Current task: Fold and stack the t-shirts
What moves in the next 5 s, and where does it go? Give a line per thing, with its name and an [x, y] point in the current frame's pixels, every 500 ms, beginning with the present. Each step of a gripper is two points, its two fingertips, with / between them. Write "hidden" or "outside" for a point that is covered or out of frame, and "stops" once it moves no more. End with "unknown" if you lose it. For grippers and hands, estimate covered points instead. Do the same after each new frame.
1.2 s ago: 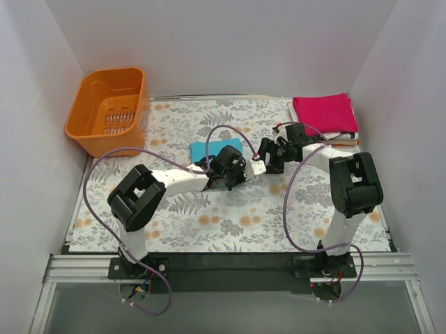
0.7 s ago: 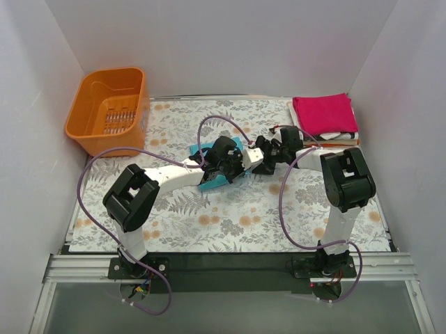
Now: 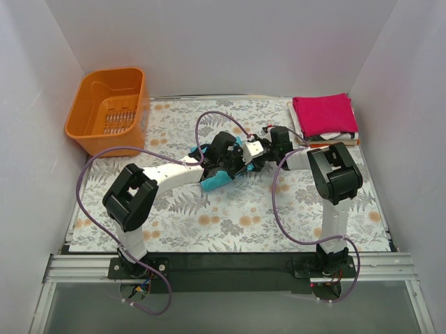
folded teal t-shirt: [222, 164] [222, 164] [236, 158] [260, 141] [283, 124] [296, 110] [307, 102] [321, 103] [323, 109] stops
robot's left gripper: [247, 169]/[248, 171] [245, 168]/[246, 170] [225, 145]/[233, 154] [207, 139]/[225, 156] [206, 142]/[223, 159] [205, 143]/[223, 161] [205, 144]/[223, 161] [206, 146]/[223, 164] [206, 148]/[223, 165] [201, 141]/[220, 155] [201, 140]/[221, 152]
robot's right gripper: [233, 157]/[241, 165] [235, 160]/[236, 161] [245, 149]/[245, 149] [267, 135]/[268, 134] [287, 110]/[288, 109] [298, 95]/[299, 94] [312, 86]/[313, 86] [336, 92]/[337, 91] [335, 105]/[339, 103] [345, 101]/[360, 93] [355, 76]/[360, 75]

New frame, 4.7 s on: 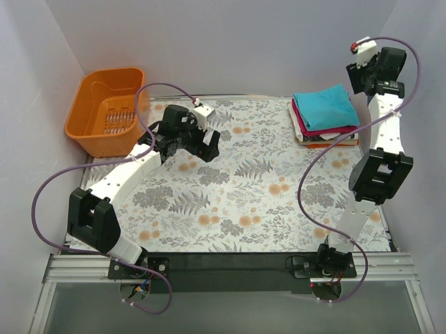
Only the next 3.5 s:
robot's left gripper: [200, 140]/[219, 153] [202, 140]/[221, 152] [201, 145]/[220, 156] [202, 145]/[221, 156] [201, 145]/[220, 154] [200, 142]/[220, 152] [196, 139]/[216, 147] [172, 145]/[191, 144]
robot's right gripper: [356, 83]/[369, 77] [343, 91]/[344, 91] [344, 93]/[344, 93] [345, 99]/[346, 99] [350, 87]/[362, 86] [336, 105]/[345, 104] [330, 112]/[346, 111] [302, 123]/[324, 113]

